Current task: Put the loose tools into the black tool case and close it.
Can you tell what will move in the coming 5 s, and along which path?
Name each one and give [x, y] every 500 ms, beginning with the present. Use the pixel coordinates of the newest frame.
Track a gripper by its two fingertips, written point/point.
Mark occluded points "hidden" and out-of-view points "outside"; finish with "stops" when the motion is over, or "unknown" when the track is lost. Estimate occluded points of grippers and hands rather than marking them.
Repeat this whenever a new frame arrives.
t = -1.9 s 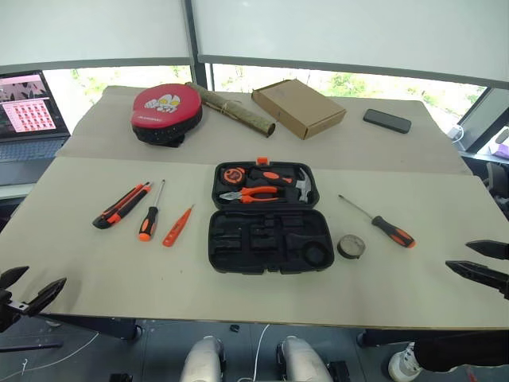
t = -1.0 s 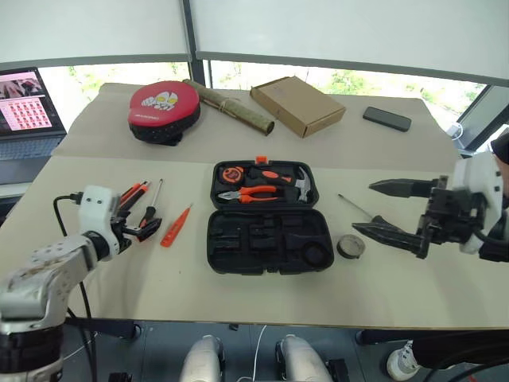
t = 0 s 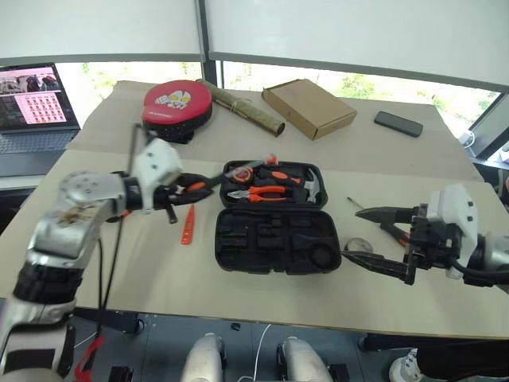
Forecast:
black and orange screwdriver: [220, 177] [235, 192] [249, 206] [261, 217] [263, 219] [263, 219] [256, 218] stops
black and orange screwdriver: [382, 224] [382, 224] [382, 224] [382, 224] [382, 224] [382, 224] [382, 224] [384, 224] [363, 204] [303, 219] [288, 223]
left gripper: [210, 180]/[213, 192] [226, 192]/[227, 202] [243, 203]/[242, 212] [256, 213]/[253, 220] [257, 217]/[255, 222] [272, 187]/[270, 200] [268, 187]/[265, 222] [263, 194]/[258, 235] [243, 208]/[238, 247] [232, 224]/[228, 265] [231, 221]/[229, 262]
right gripper: [355, 213]/[340, 252] [355, 214]/[340, 251] [356, 214]/[339, 251] [356, 213]/[338, 248] [358, 215]/[339, 250] [419, 238]/[390, 261] [449, 239]/[418, 255] [413, 232]/[395, 242] [384, 213]/[371, 223] [324, 218]/[319, 230] [308, 218]/[306, 230]

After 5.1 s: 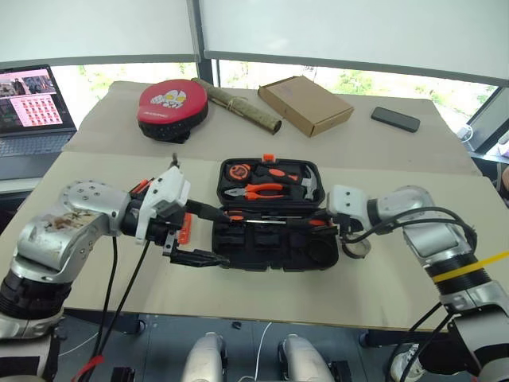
orange voltage tester pen: [185, 225] [185, 225] [185, 225] [185, 225] [185, 225] [185, 225] [184, 225] [186, 215] [201, 193] [239, 225] [247, 233]
left gripper: [231, 220]/[229, 261] [229, 214]/[230, 253] [230, 213]/[231, 251] [193, 222]/[202, 253] [137, 229]/[163, 246] [155, 215]/[182, 224] [187, 217]/[203, 227] [187, 213]/[191, 221] [199, 189]/[202, 199] [236, 220]/[234, 228] [244, 229]/[241, 237]
right gripper: [308, 217]/[305, 230] [288, 202]/[284, 220] [282, 220]/[282, 225] [286, 207]/[283, 218] [291, 193]/[286, 222] [287, 203]/[280, 245] [282, 205]/[271, 246] [286, 207]/[274, 249] [309, 216]/[297, 257] [317, 220]/[301, 258] [318, 219]/[302, 255]

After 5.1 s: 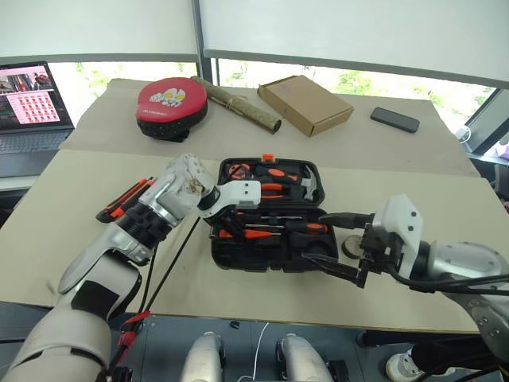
orange and black utility knife: [129, 201] [129, 201] [129, 201] [129, 201] [129, 201] [129, 201] [129, 201] [129, 201] [188, 217] [262, 238] [264, 253]
left gripper: [244, 229]/[242, 238] [248, 227]/[246, 236] [251, 227]/[250, 231] [254, 228]/[252, 232] [186, 234]/[197, 242] [101, 241]/[128, 255] [86, 195]/[112, 214] [125, 194]/[143, 208] [181, 213]/[188, 224] [248, 234]/[245, 245] [250, 250]/[247, 262]
right gripper: [318, 218]/[301, 255] [317, 219]/[301, 257] [319, 219]/[302, 255] [320, 216]/[302, 251] [304, 212]/[291, 247] [285, 206]/[276, 243] [282, 208]/[275, 245] [295, 212]/[282, 250] [305, 223]/[291, 261] [317, 237]/[303, 275] [320, 238]/[304, 275]

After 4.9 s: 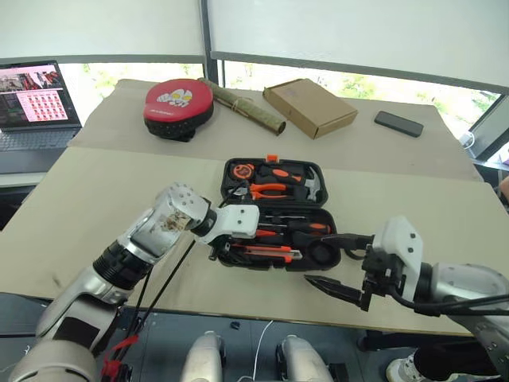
roll of black tape: [354, 247] [354, 247] [354, 247] [354, 247] [354, 247] [354, 247] [354, 247] [354, 247] [353, 241] [334, 248] [322, 253]
left gripper: [250, 250]/[247, 261] [253, 251]/[250, 264] [256, 246]/[254, 251] [257, 252]/[255, 257] [253, 243]/[251, 252] [227, 186]/[227, 220] [233, 213]/[231, 255] [238, 219]/[232, 260] [238, 224]/[232, 265] [238, 224]/[234, 266] [235, 224]/[232, 261]
right gripper: [320, 240]/[304, 276] [320, 233]/[303, 270] [319, 232]/[301, 267] [320, 234]/[303, 269] [340, 245]/[321, 278] [438, 279]/[406, 298] [393, 246]/[370, 268] [358, 241]/[348, 253] [350, 240]/[344, 248] [328, 242]/[321, 260] [317, 238]/[308, 267]

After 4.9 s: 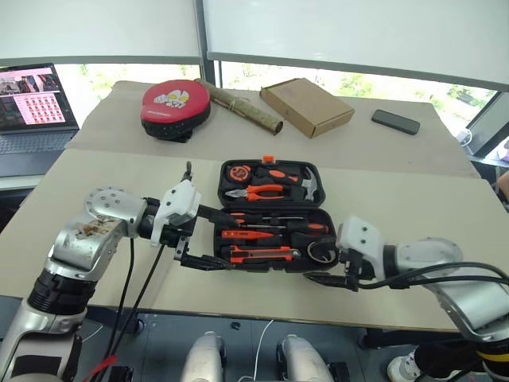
black tool case: [273, 216] [276, 217] [276, 224] [273, 239] [271, 247] [269, 251] [269, 243] [271, 235] [270, 248] [268, 261] [267, 269]
black and orange screwdriver: [258, 218] [261, 219] [260, 226] [257, 239] [255, 247] [253, 250] [253, 246] [256, 239] hidden hidden hidden
black and orange screwdriver: [288, 227] [291, 227] [290, 236] [288, 252] [287, 261] [286, 264] [286, 260] [287, 253] hidden hidden hidden
orange voltage tester pen: [249, 234] [251, 235] [249, 242] [245, 258] [242, 266] [239, 270] [239, 264] [243, 257] hidden hidden hidden
orange and black utility knife: [263, 255] [265, 255] [262, 264] [257, 281] [254, 291] [251, 295] [251, 288] [254, 281] hidden hidden hidden
roll of black tape: [321, 253] [324, 252] [323, 262] [322, 282] [321, 293] [319, 298] [319, 293] [319, 285] hidden hidden hidden
left gripper: [239, 224]/[235, 266] [223, 225]/[222, 240] [213, 232]/[213, 236] [206, 239]/[209, 243] [201, 223]/[210, 229] [225, 212]/[224, 218] [220, 207]/[219, 213] [211, 201]/[214, 210] [187, 207]/[197, 222] [163, 213]/[181, 235] [199, 205]/[202, 214]
right gripper: [313, 241]/[303, 275] [330, 227]/[327, 239] [336, 232]/[336, 235] [340, 239]/[336, 245] [350, 222]/[336, 234] [318, 216]/[316, 221] [323, 215]/[321, 220] [335, 225]/[334, 232] [344, 267]/[344, 280] [353, 309]/[354, 327] [317, 322]/[317, 326]

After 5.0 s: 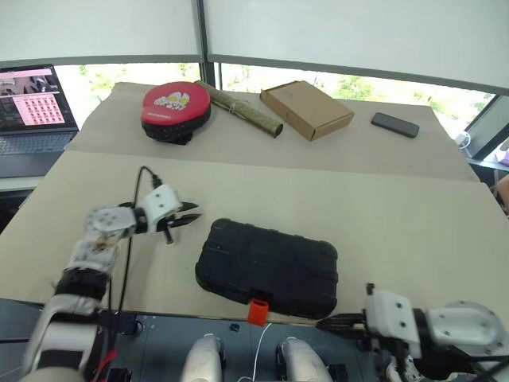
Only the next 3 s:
black tool case: [267, 269] [273, 253] [280, 258] stops
left gripper: [199, 205]/[202, 214] [227, 229]/[225, 234] [245, 209]/[244, 213] [266, 241]/[263, 246] [266, 240]/[263, 244] [269, 236]/[266, 240] [277, 247]/[274, 251]
right gripper: [317, 322]/[317, 326] [326, 265]/[325, 269] [343, 290]/[343, 294] [312, 292]/[311, 297] [306, 283]/[305, 287] [305, 280]/[304, 285] [307, 293]/[307, 296]

